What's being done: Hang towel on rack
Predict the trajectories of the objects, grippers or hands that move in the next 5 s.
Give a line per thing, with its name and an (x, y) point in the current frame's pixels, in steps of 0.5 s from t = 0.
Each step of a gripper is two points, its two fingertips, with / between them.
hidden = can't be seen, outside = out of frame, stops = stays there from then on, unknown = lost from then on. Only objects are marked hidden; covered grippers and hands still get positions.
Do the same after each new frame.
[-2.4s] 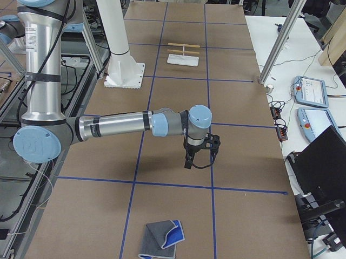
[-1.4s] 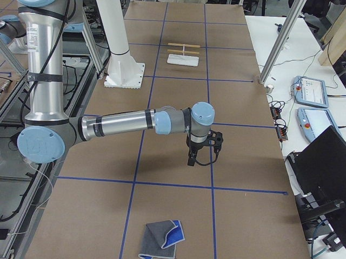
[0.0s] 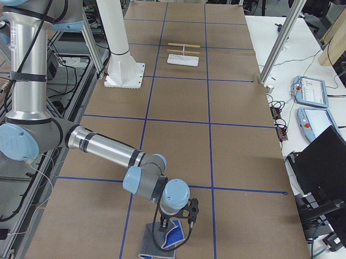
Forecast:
grey and blue towel: (162, 239) (162, 239) (162, 239) (162, 239) (162, 239) (162, 239) (165, 239) (169, 239) (181, 218) (202, 177) (223, 135)
robot's left gripper: outside/(195, 0) outside outside outside outside outside outside outside outside outside (211, 3)/(214, 5)
robot's right gripper: (168, 202)/(163, 223) (158, 228)/(151, 250) (159, 235)/(153, 256) (161, 240)/outside (162, 238)/(156, 257) (161, 236)/(156, 255) (162, 240)/(159, 252) (167, 243)/(167, 243) (190, 226)/(190, 227) (215, 182)/(215, 183) (232, 119)/(232, 120)

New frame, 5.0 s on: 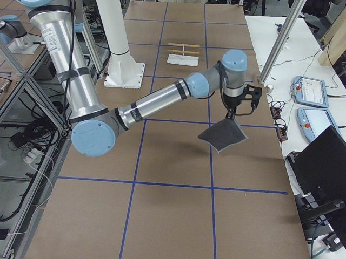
grey and blue towel: (223, 135) (220, 98) (219, 69) (222, 58) (224, 46) (222, 42) (221, 41) (220, 41) (219, 41) (218, 44) (218, 47)
robot's left gripper: (211, 3)/(214, 5) (212, 18)/(217, 19) (209, 28)/(217, 27) (205, 37)/(216, 33) (203, 44)/(215, 38) (204, 45)/(216, 40) (205, 46)/(217, 40) (204, 46)/(216, 40) (206, 46)/(214, 42) (210, 44)/(210, 44) (214, 39)/(214, 39)
robot's right gripper: (232, 119)/(232, 120) (231, 76)/(231, 76) (225, 52)/(225, 52) (228, 37)/(228, 37) (231, 29)/(231, 29) (229, 26)/(228, 26) (227, 25)/(227, 25) (226, 25)/(226, 25) (225, 24)/(224, 24) (223, 28)/(221, 30) (220, 33)/(209, 44)

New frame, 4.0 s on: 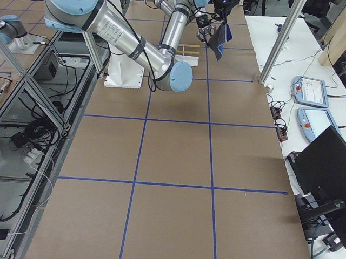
grey and blue towel: (219, 41) (218, 44) (218, 47) (217, 50) (205, 48) (187, 53) (179, 51) (177, 49) stops
robot's left gripper: (207, 46)/(214, 43) (210, 44)/(210, 43) (214, 39)/(215, 39) (216, 38)/(216, 38) (211, 36)/(211, 36) (192, 41)/(192, 41) (180, 41)/(180, 41) (179, 39)/(179, 39) (180, 35)/(180, 35) (185, 32)/(185, 31) (187, 34)/(187, 34)
robot's right gripper: (225, 24)/(224, 24) (223, 28)/(220, 31) (220, 34)/(209, 44) (219, 37)/(209, 48) (221, 45)/(213, 57) (220, 55)/(213, 68) (219, 61)/(212, 74) (219, 63)/(212, 75) stops

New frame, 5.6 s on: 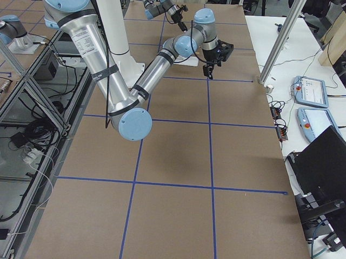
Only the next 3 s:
robot's left gripper: (188, 35)/(187, 36) (190, 34)/(188, 34) (195, 27)/(194, 27) (203, 11)/(202, 14) outside/(202, 3) outside/(197, 1) outside/(194, 2)
robot's right gripper: (219, 67)/(211, 79) (218, 70)/(211, 82) (218, 75)/(211, 87) (217, 93)/(212, 106) (215, 118)/(214, 134) (208, 146)/(209, 164) (203, 158)/(205, 177)

